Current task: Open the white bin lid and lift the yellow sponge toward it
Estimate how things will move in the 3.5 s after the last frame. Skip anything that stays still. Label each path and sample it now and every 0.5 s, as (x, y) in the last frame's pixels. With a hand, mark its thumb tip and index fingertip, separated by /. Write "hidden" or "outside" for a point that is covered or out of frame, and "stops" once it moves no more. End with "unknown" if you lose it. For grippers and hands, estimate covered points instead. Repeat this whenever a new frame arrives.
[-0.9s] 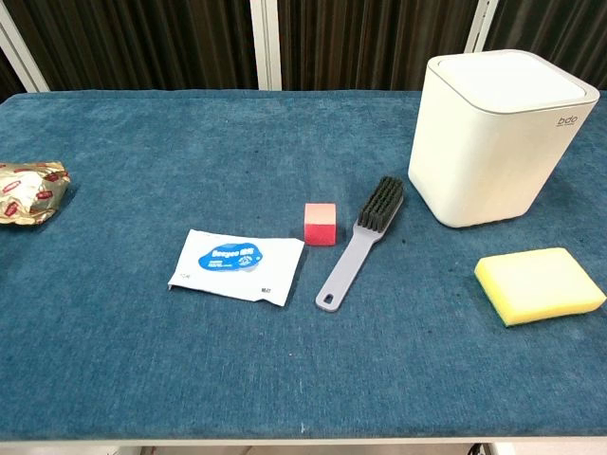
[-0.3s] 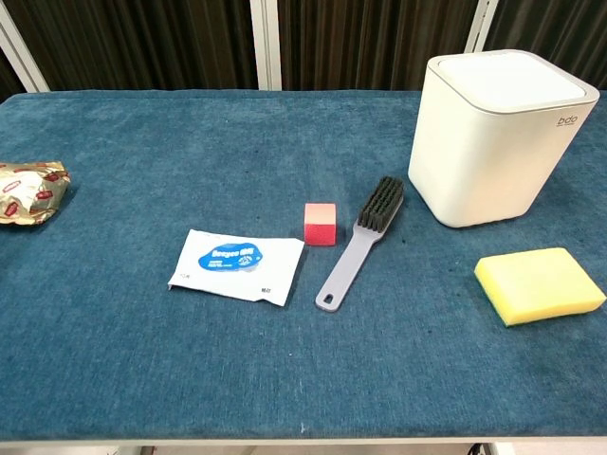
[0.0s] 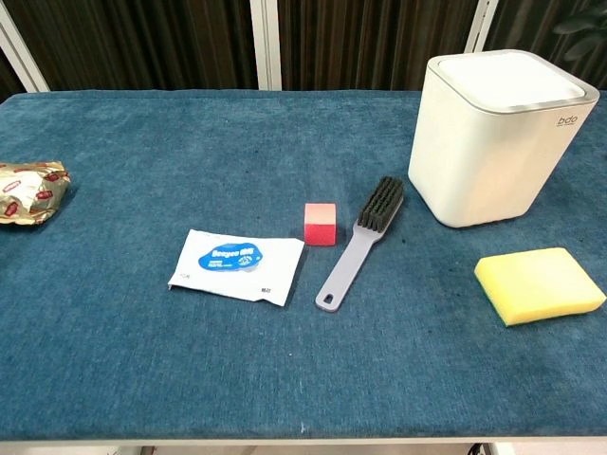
white bin lid: (510, 78) (505, 79) (492, 34) stops
yellow sponge: (539, 285) (539, 285) (539, 285) (539, 285) (540, 279) (554, 209) (571, 41) (524, 44)
black robot hand: (605, 142)/(565, 58) (562, 186)/(525, 90) outside (599, 309)/(542, 221) (569, 320)/(503, 235) (567, 281)/(531, 217) outside (536, 82)/(538, 17)

